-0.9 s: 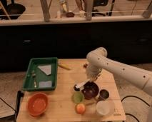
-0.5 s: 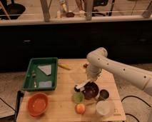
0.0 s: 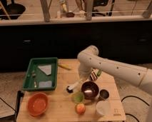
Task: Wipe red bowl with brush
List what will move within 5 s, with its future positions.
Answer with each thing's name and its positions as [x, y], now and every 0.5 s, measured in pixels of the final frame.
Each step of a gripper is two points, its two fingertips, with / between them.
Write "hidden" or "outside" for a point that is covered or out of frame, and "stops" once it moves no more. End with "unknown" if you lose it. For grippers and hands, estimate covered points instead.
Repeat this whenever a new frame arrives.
white dish brush with black bristles: [80, 82] [77, 81] [74, 81] [72, 81] [69, 81] [67, 80] [66, 80] [65, 80] [65, 80] [63, 81] [54, 88]
robot's right gripper: [83, 81]/[82, 80] [76, 82]/[75, 81] [71, 83]/[70, 82] [68, 83]/[67, 82] [70, 81]/[69, 81] [70, 80]/[70, 80] [68, 80]/[67, 79] [69, 79]/[68, 78] [69, 79]/[68, 79] [66, 81]/[65, 80] [57, 87]/[56, 87]

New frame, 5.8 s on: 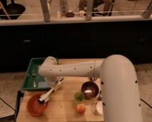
white dish brush with black bristles: [51, 91] [47, 92] [43, 93] [44, 95] [44, 92] [43, 92] [42, 95] [46, 92] [41, 92] [44, 92] [42, 91]
robot's right gripper: [54, 91]/[53, 90] [48, 91]/[48, 90] [46, 92]/[45, 91] [45, 95]/[44, 94] [49, 92]/[49, 91] [43, 89]/[42, 89] [42, 95]/[41, 94] [49, 90]/[48, 90] [42, 90]/[41, 90] [46, 92]/[45, 92] [48, 88]/[48, 88]

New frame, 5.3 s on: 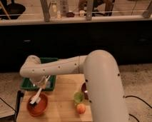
white dish brush with black bristles: [40, 90] [42, 90] [43, 89] [43, 90] [43, 93] [47, 90] [41, 91] [42, 91] [43, 92] stops
robot's right gripper: [43, 89]/[42, 89] [41, 94]/[40, 93] [48, 89]/[47, 89] [41, 90]/[40, 90] [45, 93]/[44, 92] [49, 89]/[48, 89] [43, 91]/[42, 91] [45, 93]/[44, 92] stops

